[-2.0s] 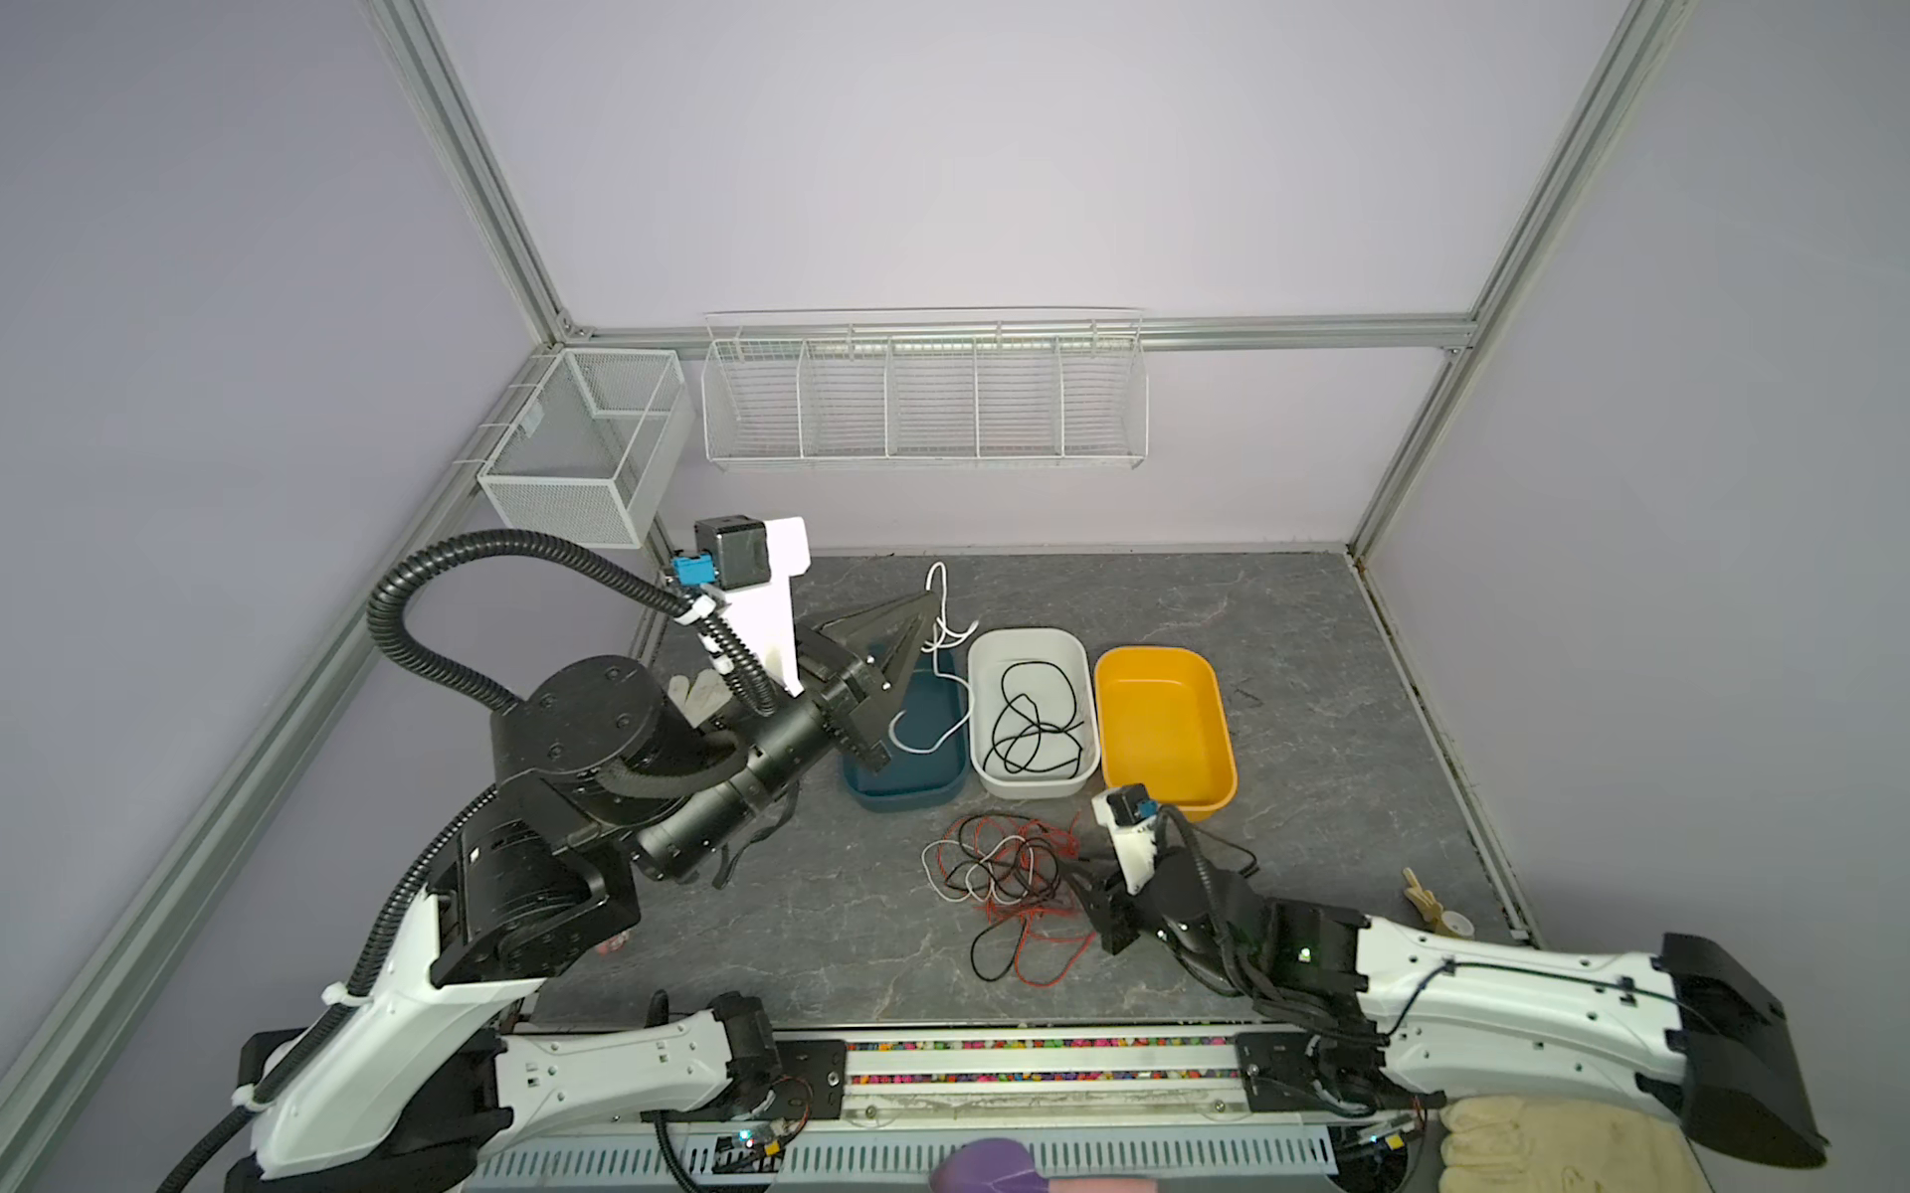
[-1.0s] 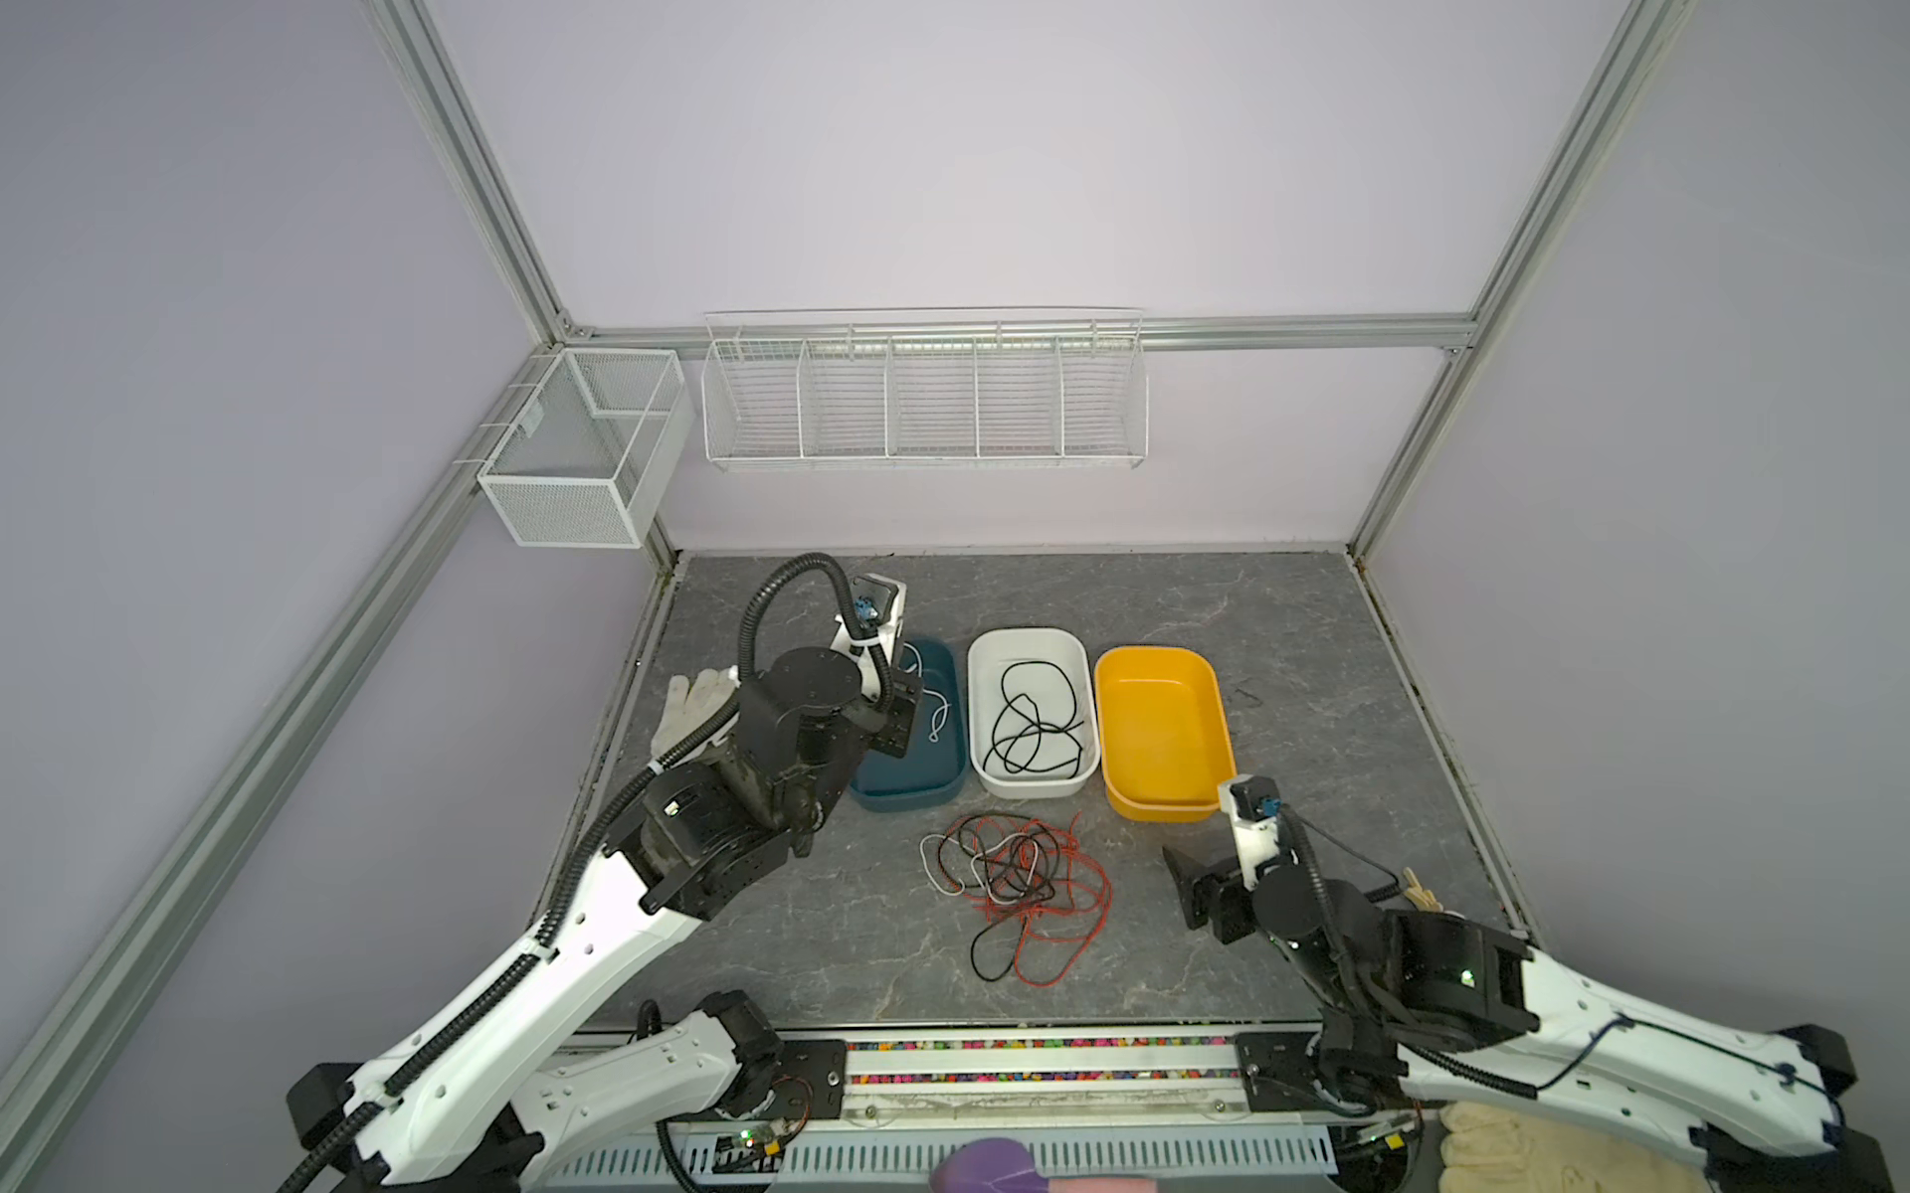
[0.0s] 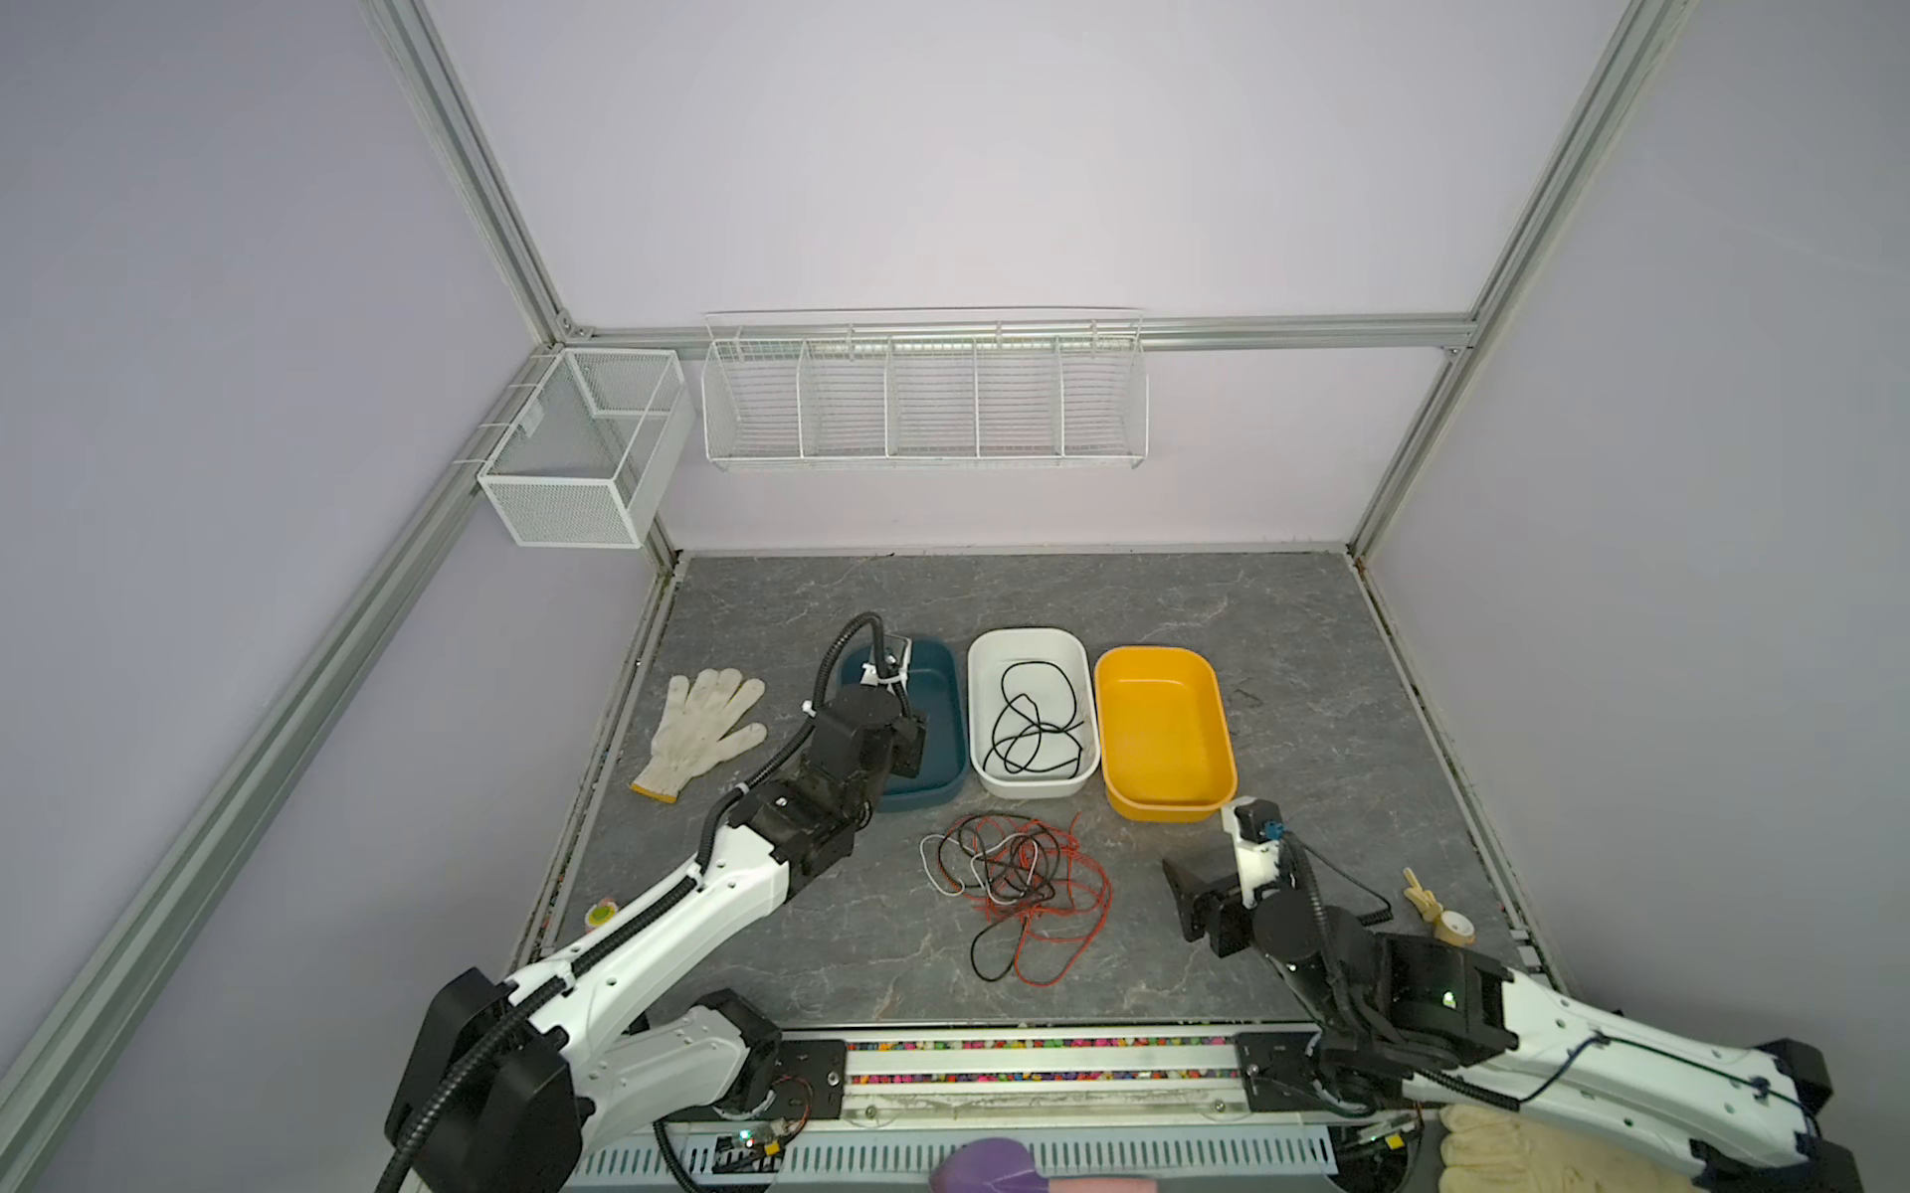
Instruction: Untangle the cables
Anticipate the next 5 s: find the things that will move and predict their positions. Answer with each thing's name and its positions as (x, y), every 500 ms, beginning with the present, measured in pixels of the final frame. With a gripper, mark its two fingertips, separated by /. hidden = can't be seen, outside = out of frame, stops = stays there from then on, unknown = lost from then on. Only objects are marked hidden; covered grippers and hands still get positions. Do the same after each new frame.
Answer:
white cable: (895, 701) (904, 725) (913, 740) stops
robot's left gripper: (896, 694)/(898, 695) (902, 716)/(905, 716) (906, 722)/(915, 724) (883, 708)/(901, 709) (836, 715)/(907, 708) (881, 818)/(944, 799) (905, 874)/(960, 858) (912, 882)/(964, 868) stops
robot's right gripper: (1165, 863)/(1232, 838) (1159, 863)/(1227, 838) (1158, 863)/(1226, 838) (1155, 866)/(1221, 839) (1089, 877)/(1152, 850) (1036, 887)/(1102, 864) (1035, 880)/(1074, 869) (1031, 877)/(1062, 870) (1033, 864)/(1043, 861) (1046, 841)/(1049, 839) (1053, 820)/(1056, 818)

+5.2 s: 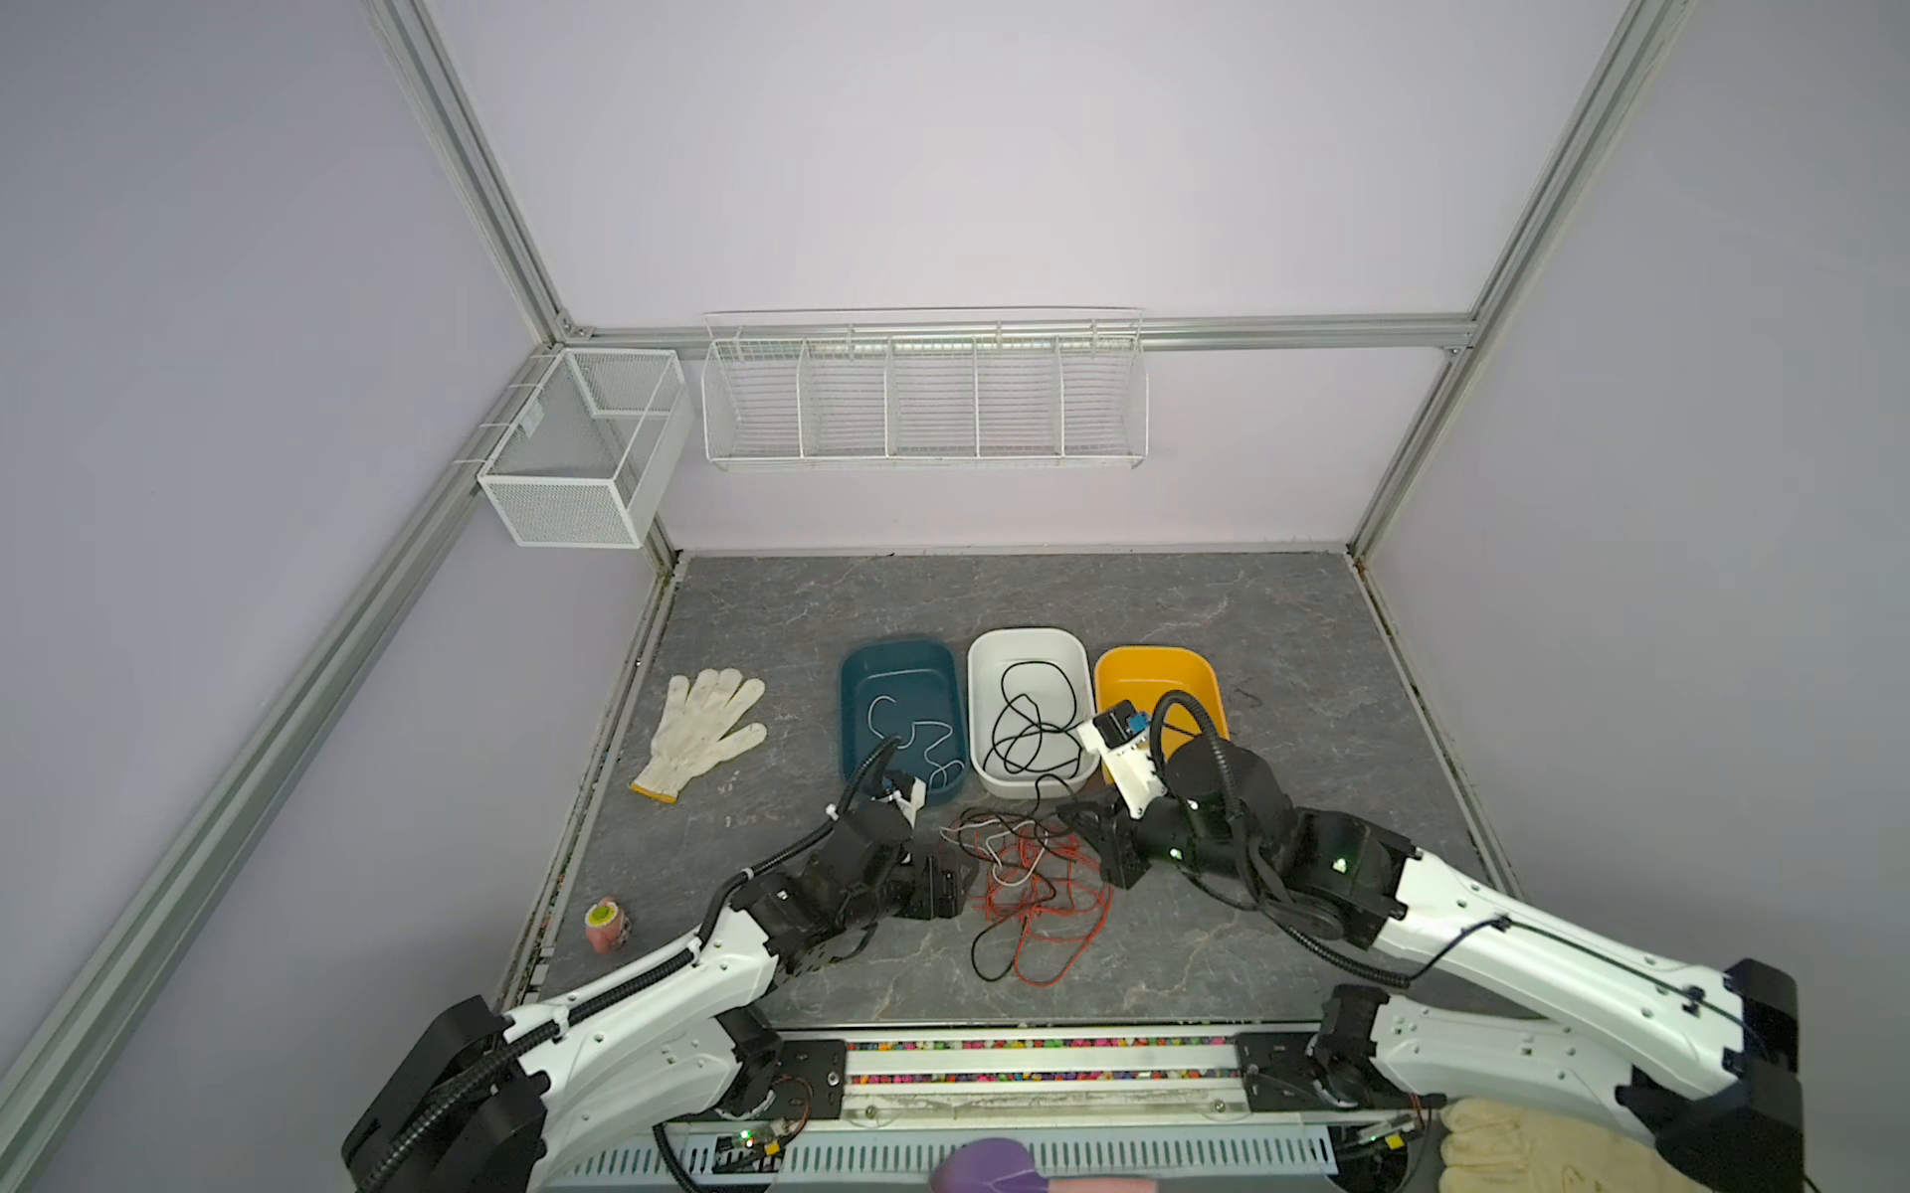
white cable: (994, 856) (997, 857) (999, 857) (997, 851) (985, 851) (963, 857) (955, 862) stops
black cable: (1030, 823) (1051, 813) (1091, 809) (1142, 804) (1177, 787) (1157, 775) (1091, 755) (1027, 731) (1029, 743) stops
robot's left gripper: (915, 864)/(974, 868) (920, 872)/(978, 874) (938, 878)/(983, 879) (954, 884)/(967, 885) (958, 888)/(961, 888) (960, 876)/(963, 876) (957, 876)/(959, 876) (951, 883)/(953, 883) stops
robot's right gripper: (1058, 812)/(1060, 810) (1084, 798)/(1087, 795) (1123, 806)/(1125, 803) (1172, 810)/(1174, 807) (1236, 776)/(1239, 774) (1210, 768)/(1213, 767) (1107, 726)/(1110, 725) (1049, 705)/(1052, 704) stops

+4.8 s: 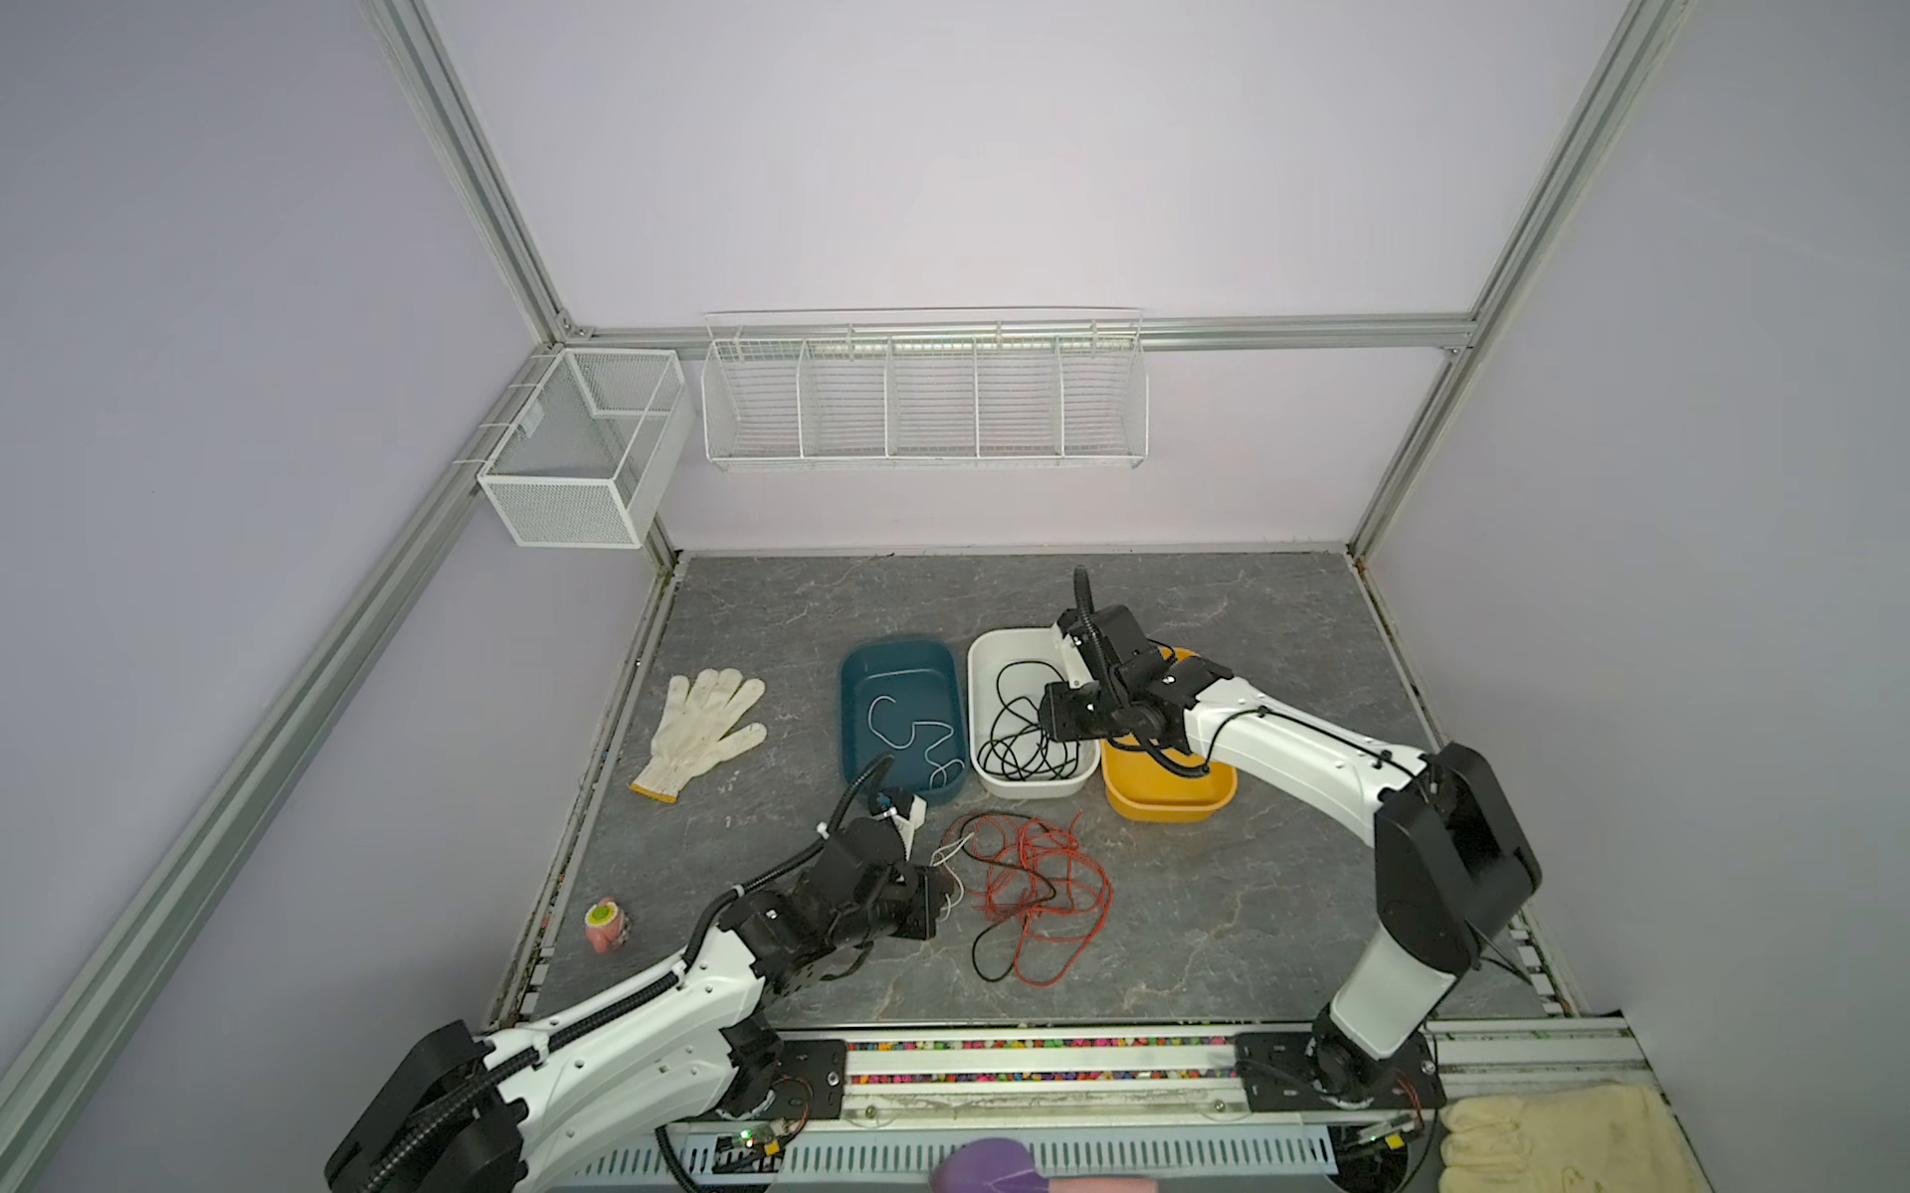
white cable: (949, 868) (948, 868) (943, 858) (937, 838) (922, 764) (916, 715) (921, 705) (918, 713) (923, 725) stops
robot's left gripper: (947, 888)/(950, 888) (946, 890)/(949, 890) (947, 880)/(949, 880) (940, 848)/(943, 848) (915, 769)/(918, 769) (887, 723)/(890, 724) (889, 702)/(892, 703) (891, 717)/(894, 717) (893, 728)/(896, 728) (899, 750)/(902, 750) (906, 757)/(914, 756)
robot's right gripper: (1037, 716)/(1051, 715) (1044, 701)/(1058, 700) (1057, 716)/(1084, 711) (1114, 752)/(1178, 735) (1192, 794)/(1262, 779) (1277, 829)/(1348, 813) (1284, 838)/(1354, 824) (1283, 837)/(1354, 824) (1272, 836)/(1341, 822) (1300, 830)/(1372, 823) (1311, 829)/(1383, 823)

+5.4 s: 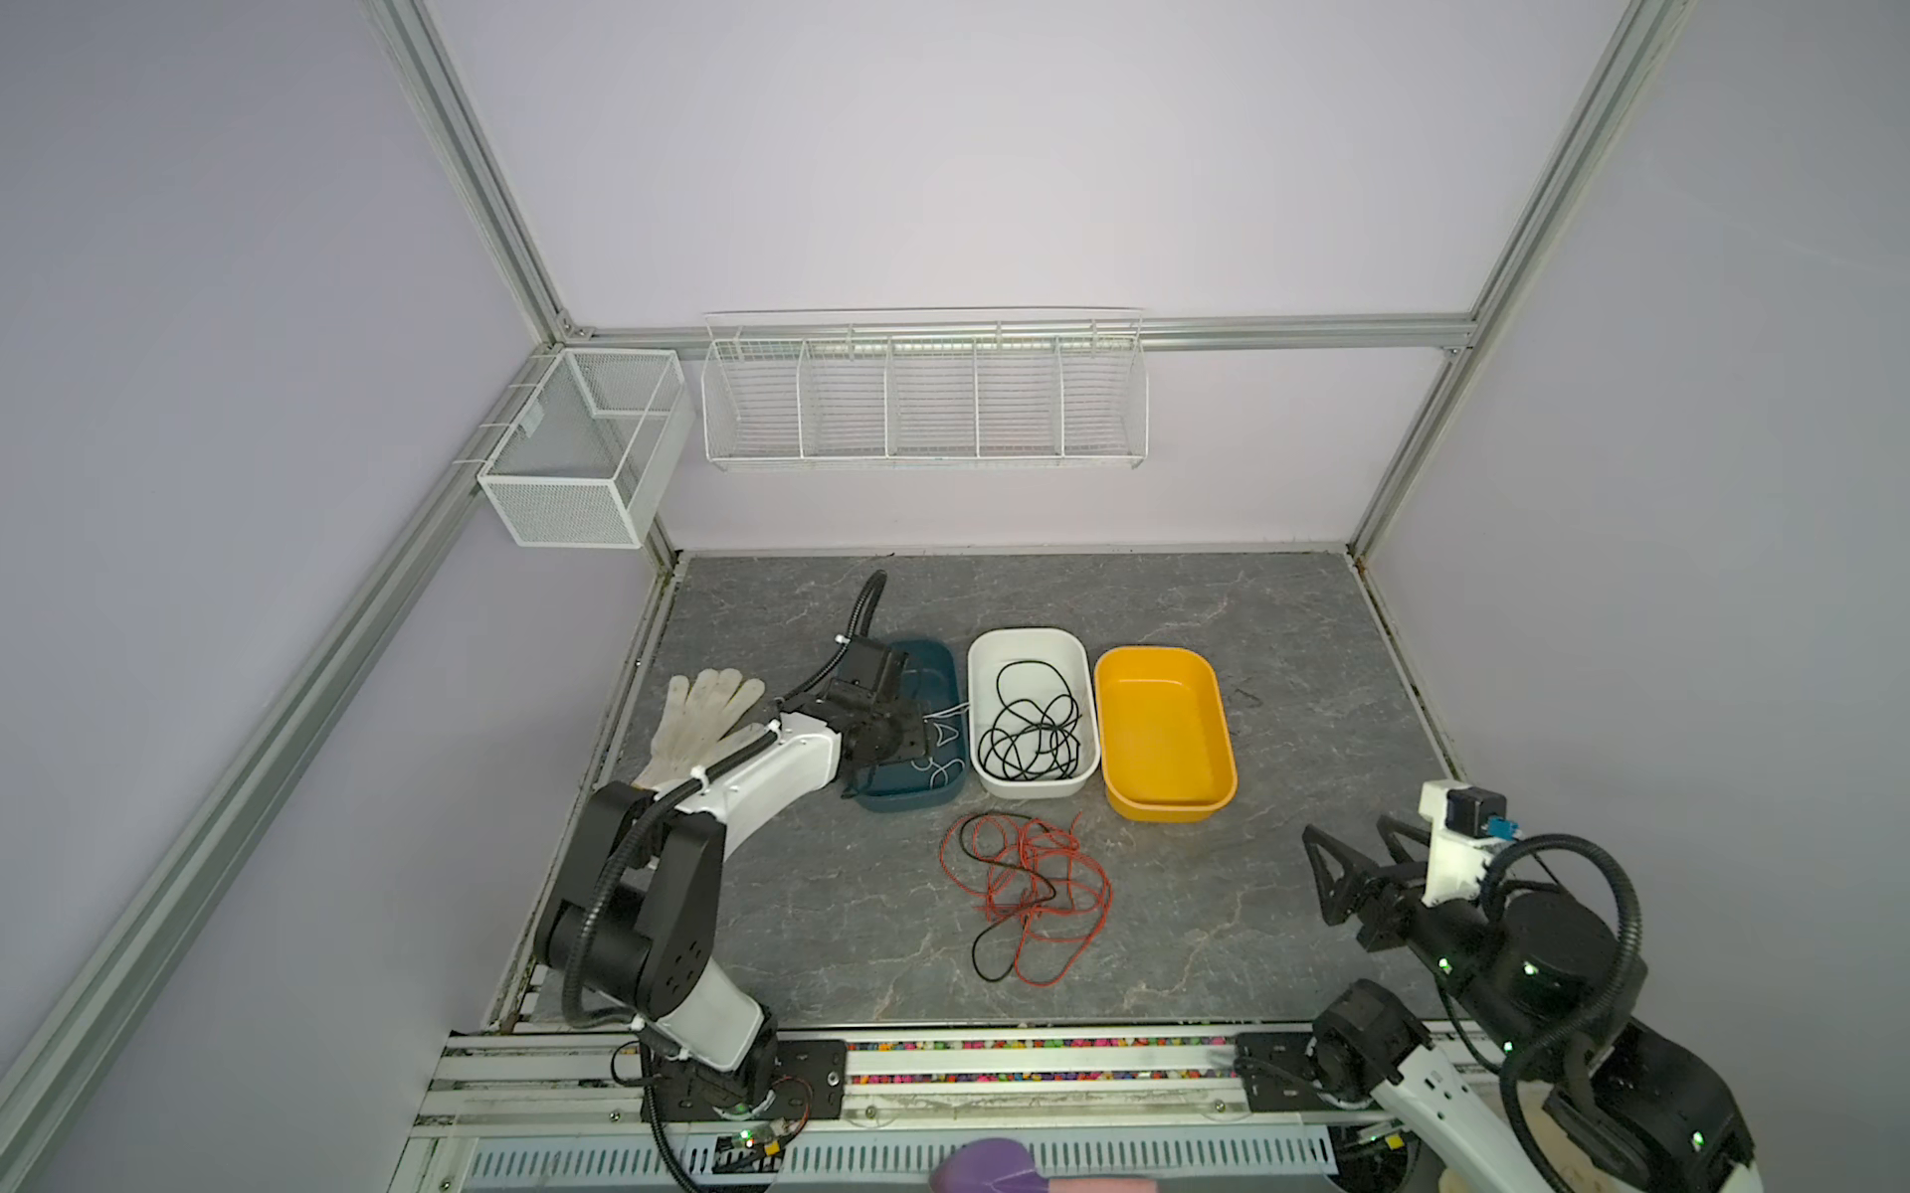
robot's left gripper: (878, 744)/(930, 734) (849, 737)/(907, 724) (857, 765)/(923, 759) (849, 768)/(924, 768) (859, 762)/(933, 765) (864, 765)/(937, 770) (866, 765)/(939, 770) (869, 778)/(943, 789) (822, 768)/(902, 780) (761, 768)/(847, 762) (753, 764)/(840, 754)
robot's right gripper: (1306, 829)/(1377, 820) (1277, 834)/(1345, 818) (1244, 834)/(1308, 813) (1083, 796)/(1132, 759) (975, 783)/(1004, 749) (953, 765)/(971, 741) (953, 756)/(955, 753) (944, 705)/(946, 703) (933, 710)/(934, 708) (918, 704)/(940, 689) (965, 721)/(1024, 692)

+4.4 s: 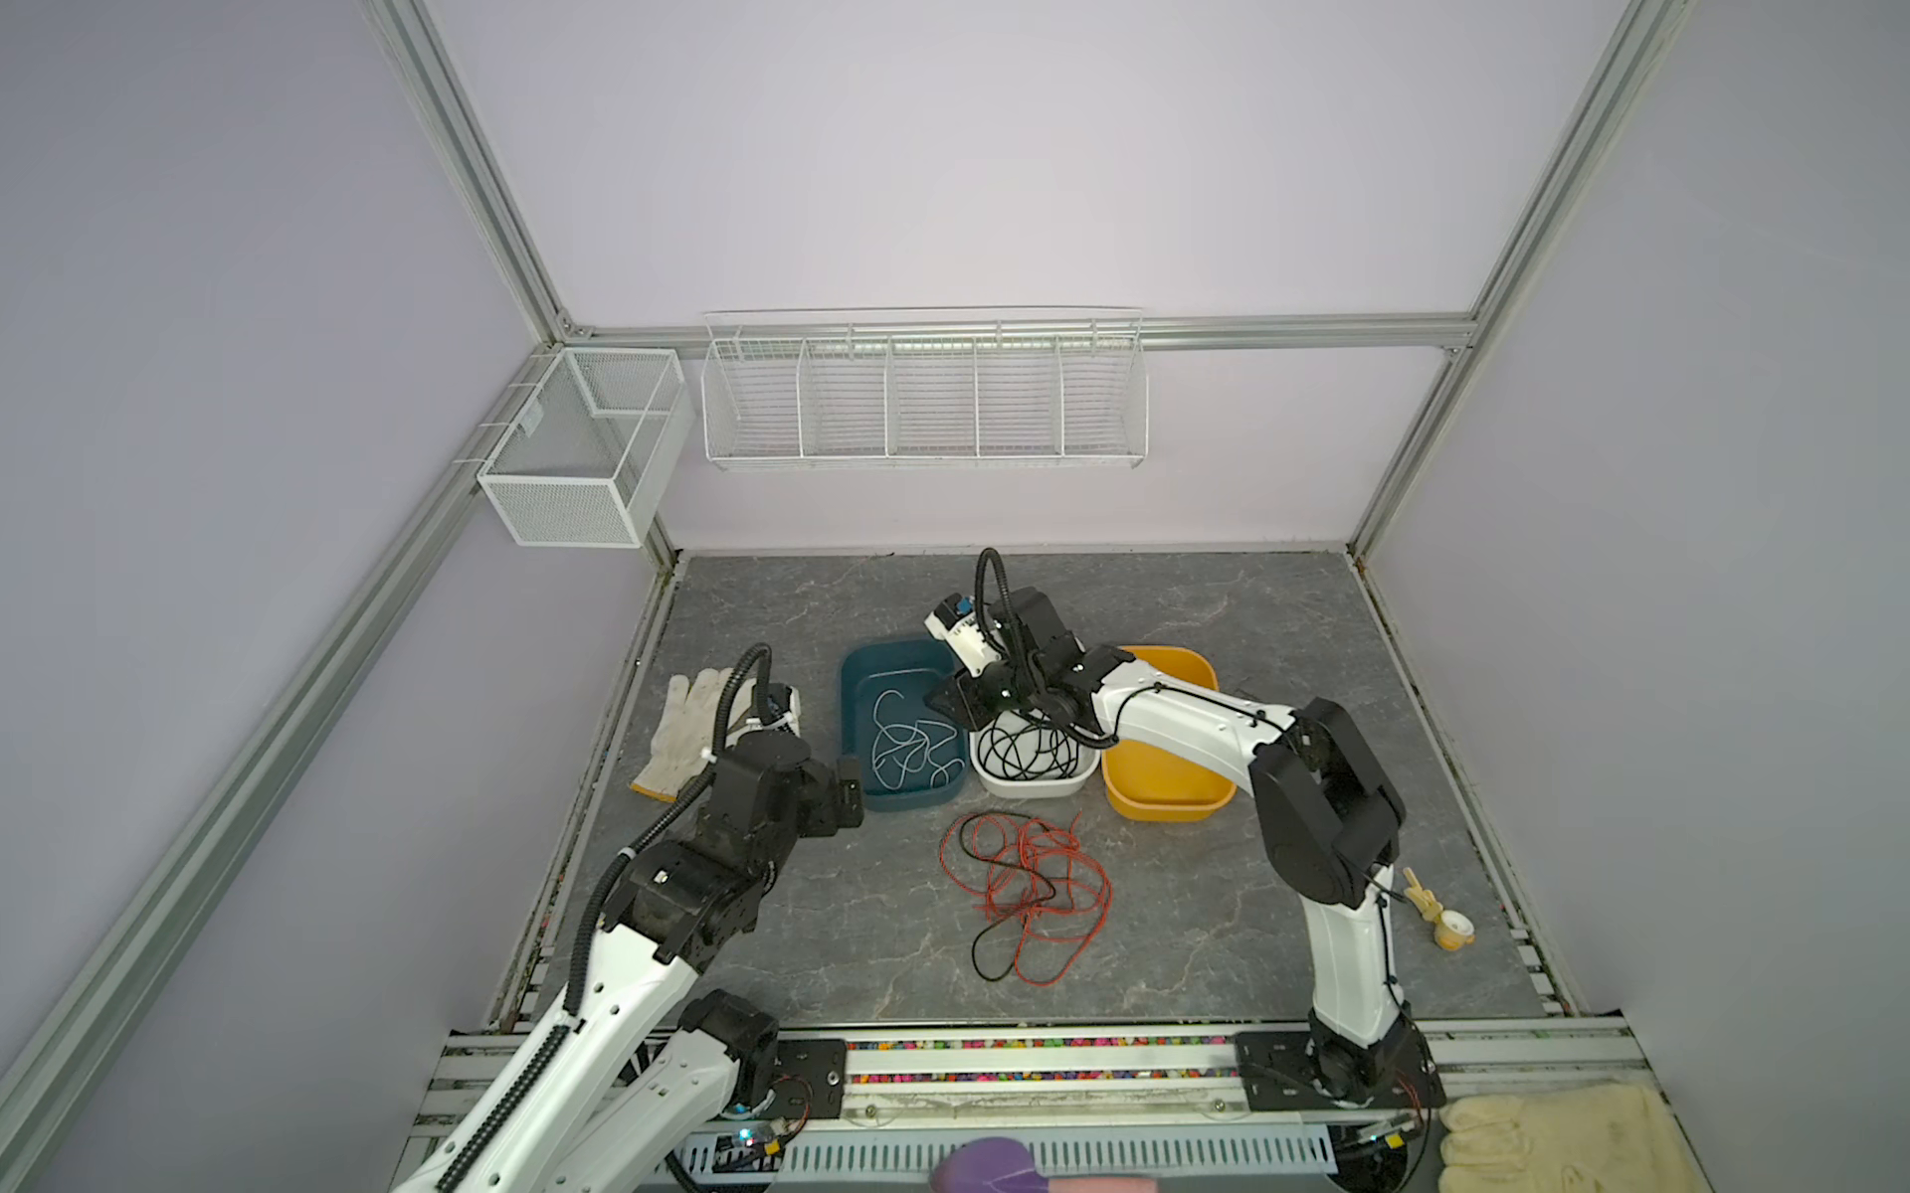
robot's right gripper: (923, 702)/(936, 692) (941, 709)/(1002, 673) (1026, 834)/(1094, 818) (1011, 908)/(1084, 890) (990, 922)/(1070, 902) (950, 949)/(1016, 933) (940, 950)/(989, 942) (944, 942)/(980, 937) (960, 938)/(980, 935) (963, 933)/(967, 932) (955, 909)/(959, 908)

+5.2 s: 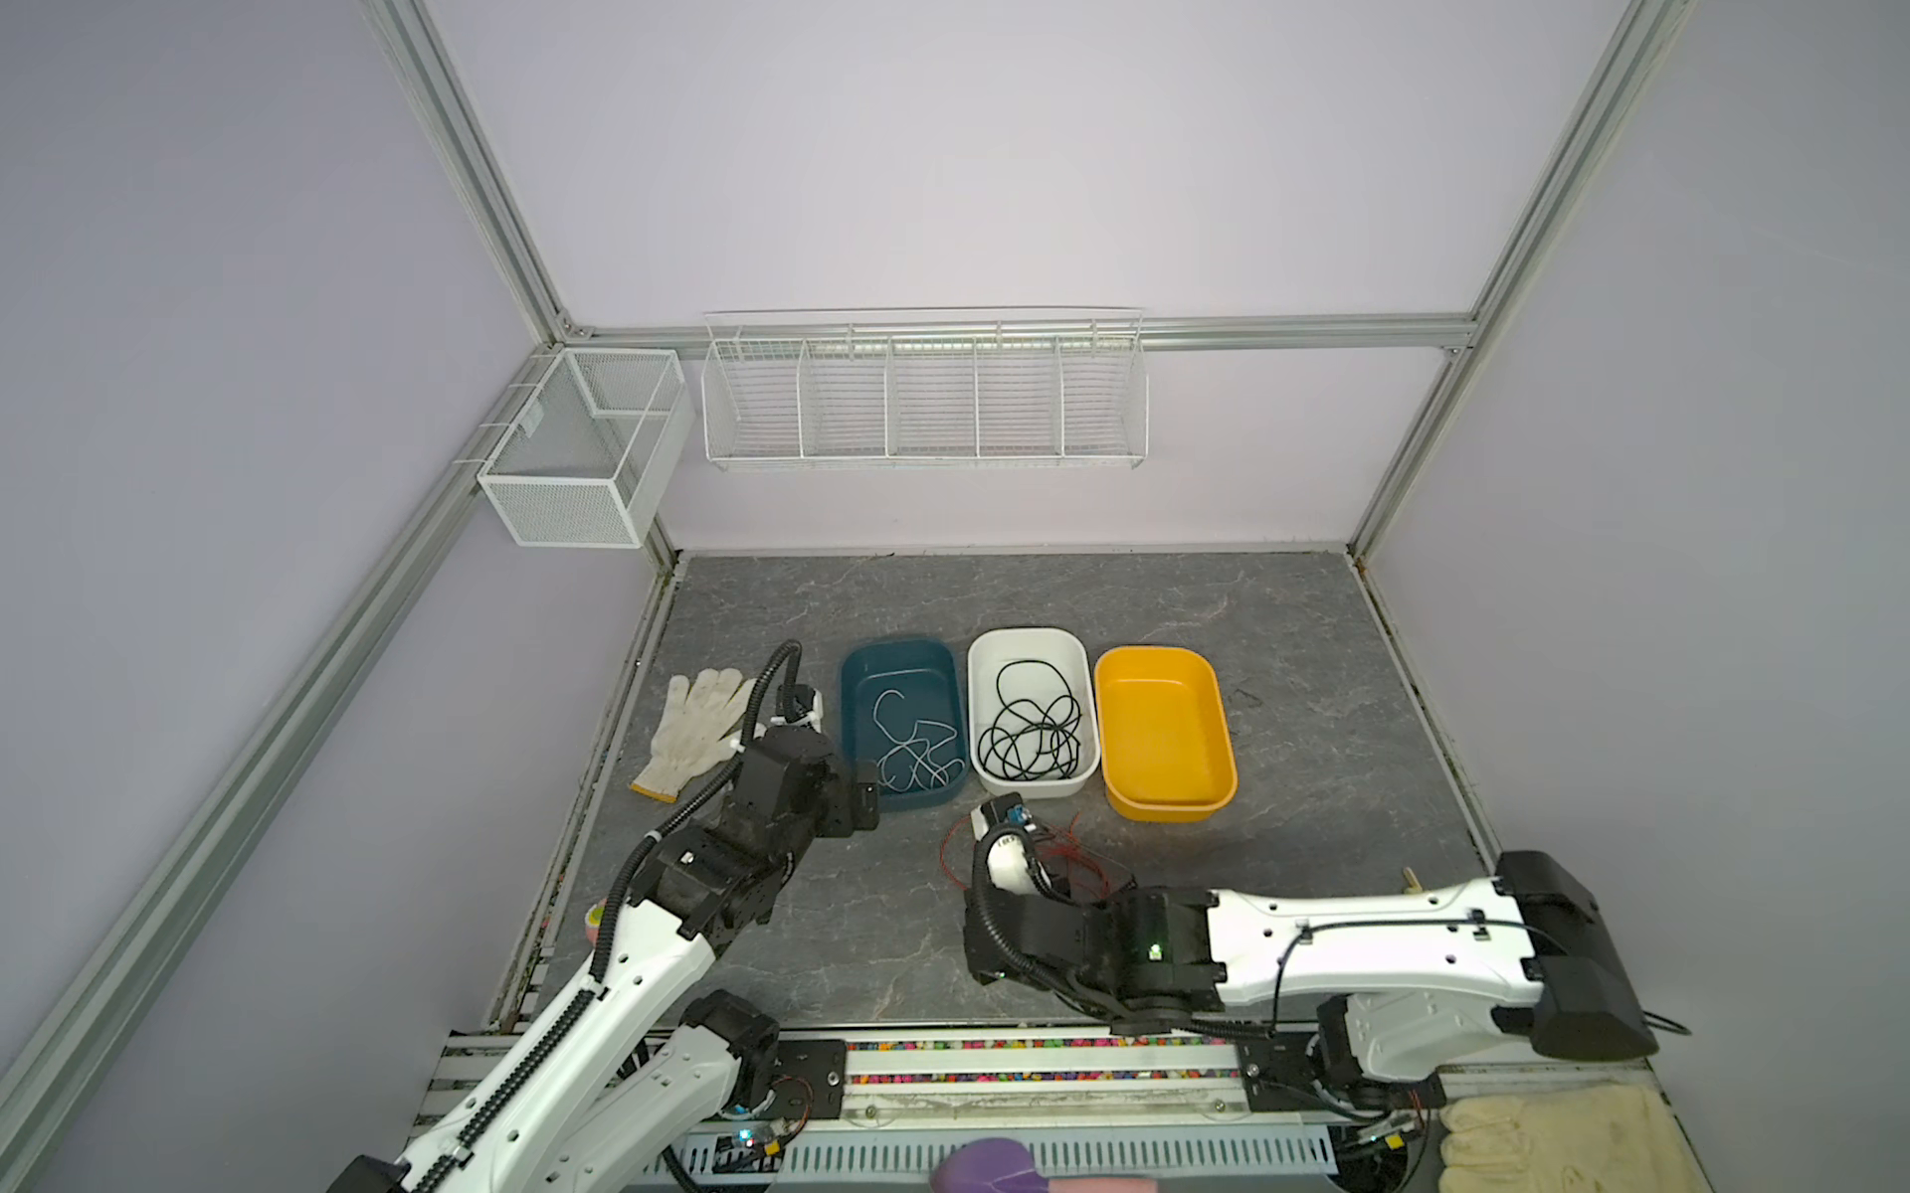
black cable: (1009, 883) (1021, 844) (1038, 775) (1044, 748) (1042, 725) (1027, 722) (1033, 743) stops
robot's right gripper: (965, 897)/(969, 895) (1003, 851)/(1006, 849) (1024, 800)/(1028, 797) (1071, 726)/(1075, 724) (1047, 698)/(1051, 696) (1004, 692)/(1007, 692) (996, 728)/(999, 728) (991, 733)/(996, 732) (983, 721)/(1020, 716) (985, 690)/(1050, 678) (1019, 725)/(1082, 705)

